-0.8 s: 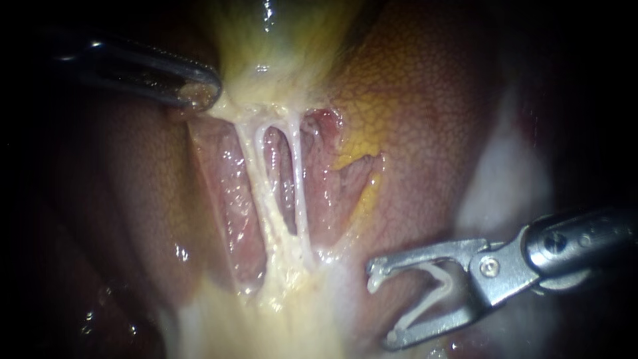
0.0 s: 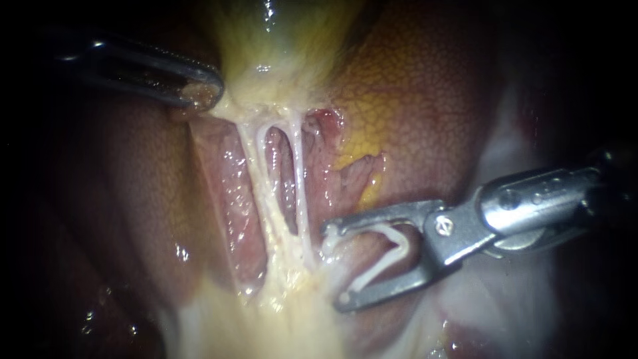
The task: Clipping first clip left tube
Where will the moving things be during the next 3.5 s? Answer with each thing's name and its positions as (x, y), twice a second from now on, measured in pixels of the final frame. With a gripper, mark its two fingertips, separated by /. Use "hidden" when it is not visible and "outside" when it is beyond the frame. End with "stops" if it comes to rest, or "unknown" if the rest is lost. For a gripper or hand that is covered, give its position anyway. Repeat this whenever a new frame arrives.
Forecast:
white surgical clip: (372, 255) (351, 234) (330, 213) (319, 202) (314, 220) (290, 241) (279, 255) (272, 267)
right gripper: (326, 227)/(338, 305) (308, 210)/(320, 282) (289, 192)/(301, 258) (279, 187)/(294, 248) (279, 202)/(291, 266) (247, 230)/(273, 293) (234, 252)/(258, 304) (228, 271)/(246, 311)

